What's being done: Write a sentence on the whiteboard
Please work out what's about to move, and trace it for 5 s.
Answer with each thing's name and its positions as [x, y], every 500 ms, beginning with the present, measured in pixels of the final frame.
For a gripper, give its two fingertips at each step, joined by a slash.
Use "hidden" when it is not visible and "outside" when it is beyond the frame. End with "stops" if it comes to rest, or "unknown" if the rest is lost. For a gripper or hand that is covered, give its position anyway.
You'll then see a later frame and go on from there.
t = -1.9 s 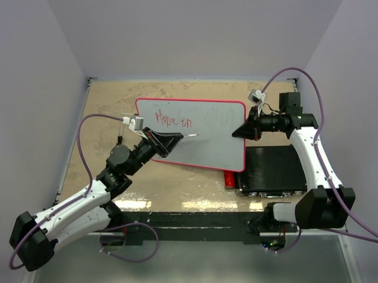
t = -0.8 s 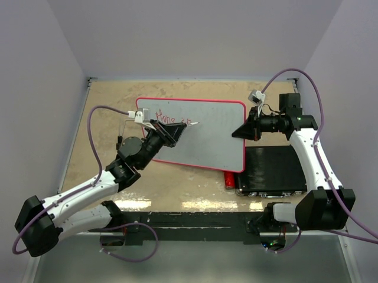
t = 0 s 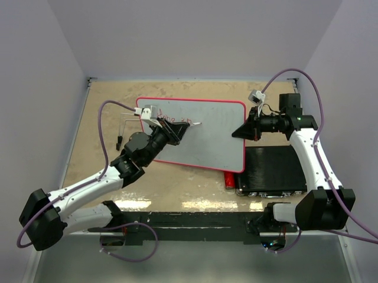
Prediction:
white marker with red tip: [190, 125] [193, 123] [190, 121] [189, 122] [192, 126] [193, 124] [196, 123] [196, 123] [197, 123] [198, 122] [200, 120]
robot's left gripper: [187, 123]/[188, 123] [189, 121]/[191, 121] [186, 119]/[188, 119] [185, 120]/[187, 120] [189, 125]/[190, 125] [190, 124]/[192, 124] [192, 120]/[193, 121] [192, 119]/[193, 120] [192, 122]/[193, 122] [192, 125]/[194, 125] [197, 119]/[198, 119]

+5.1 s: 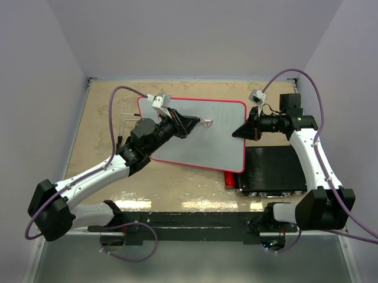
white marker with red tip: [201, 120] [198, 125] [195, 129] [193, 134] [195, 133] [199, 129] [202, 125] [202, 122] [201, 119] [202, 124] [205, 129]
robot's left gripper: [197, 118]/[198, 118] [194, 121]/[196, 121] [190, 130]/[191, 130] [188, 130]/[189, 131] [195, 132]/[196, 132] [198, 125]/[199, 126] [199, 122]/[200, 123] [201, 119]/[202, 120] [196, 116]/[198, 117] [198, 121]/[200, 122] [202, 126]/[203, 127]

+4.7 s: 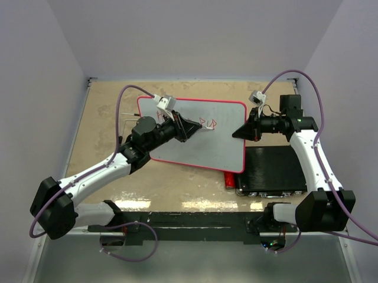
white marker with red tip: [203, 127] [206, 127] [207, 124] [207, 122] [208, 123] [208, 123] [209, 123] [211, 120] [212, 120] [213, 120] [213, 123]
robot's left gripper: [199, 124]/[200, 124] [204, 125]/[205, 125] [202, 119]/[204, 119] [203, 119]/[204, 119] [203, 121]/[204, 121] [204, 123]/[205, 124] [204, 120]/[206, 121] [207, 116]/[209, 117] [207, 114]/[208, 115] [209, 117]/[210, 117] [209, 119]/[210, 120]

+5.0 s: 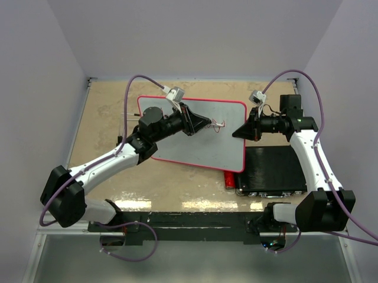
white marker with red tip: [213, 123] [216, 124] [217, 120] [217, 121] [216, 123] [215, 124] [199, 120] [182, 116] [164, 129] [158, 135] [158, 138]
robot's left gripper: [209, 119]/[210, 120] [212, 119]/[213, 120] [214, 115]/[215, 116] [213, 120]/[214, 120] [210, 128]/[211, 128] [211, 121]/[212, 121] [217, 119]/[218, 119] [180, 109]/[181, 110] [158, 127]/[160, 128] [153, 133]/[155, 134] [155, 137]/[156, 138]
robot's right gripper: [233, 134]/[233, 133] [233, 134]/[233, 133] [233, 134]/[233, 133] [233, 134]/[233, 133] [233, 134]/[233, 133] [233, 134]/[233, 133] [233, 134]/[233, 133] [233, 134]/[234, 133] [236, 129]/[236, 128] [243, 128]/[243, 127] [242, 131]/[243, 130]

